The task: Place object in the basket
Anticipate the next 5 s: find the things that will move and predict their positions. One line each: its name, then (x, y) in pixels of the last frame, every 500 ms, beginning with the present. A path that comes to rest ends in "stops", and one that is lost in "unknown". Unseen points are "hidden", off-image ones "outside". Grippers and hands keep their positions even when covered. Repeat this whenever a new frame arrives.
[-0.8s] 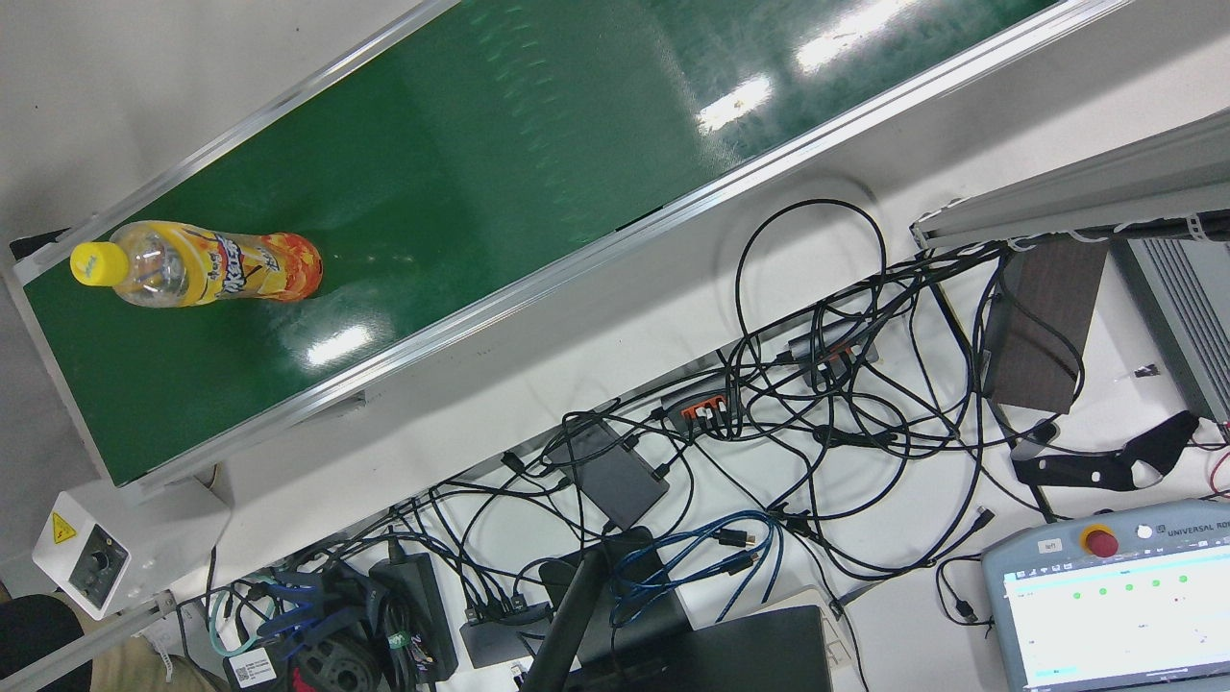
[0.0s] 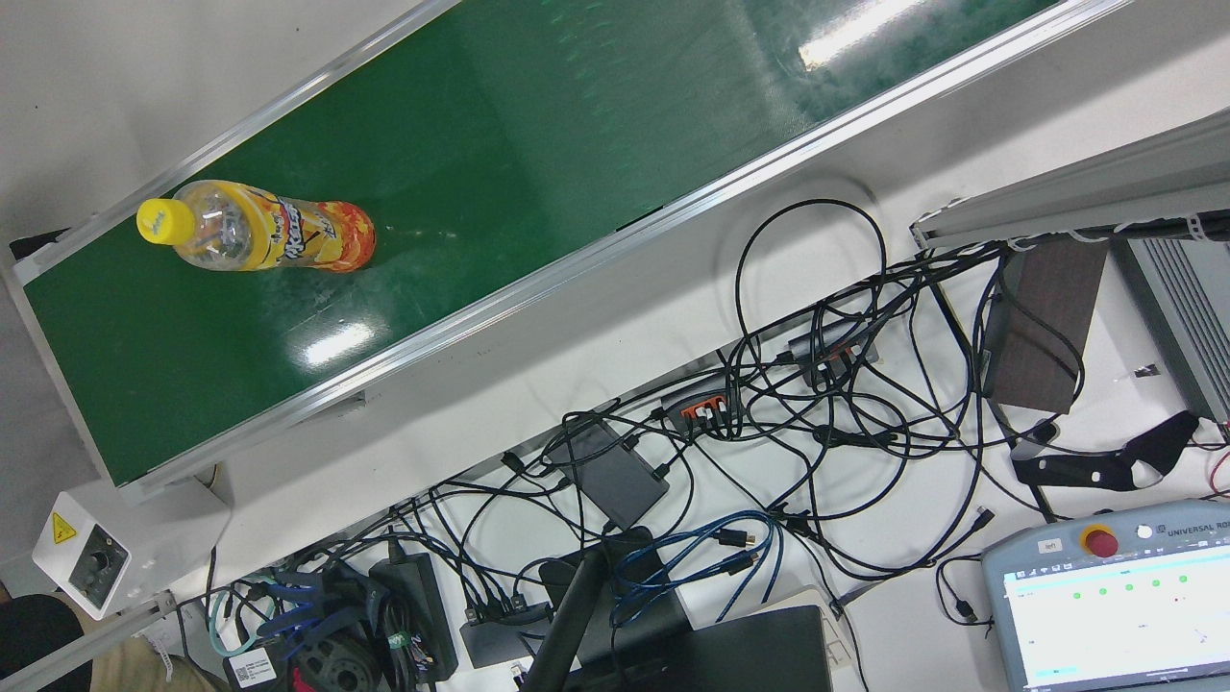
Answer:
plastic drink bottle with yellow cap: (261, 227) (307, 199) (354, 171) (401, 143) (448, 115) (499, 86) (552, 60) (607, 35) (671, 21) (727, 13) (783, 6)

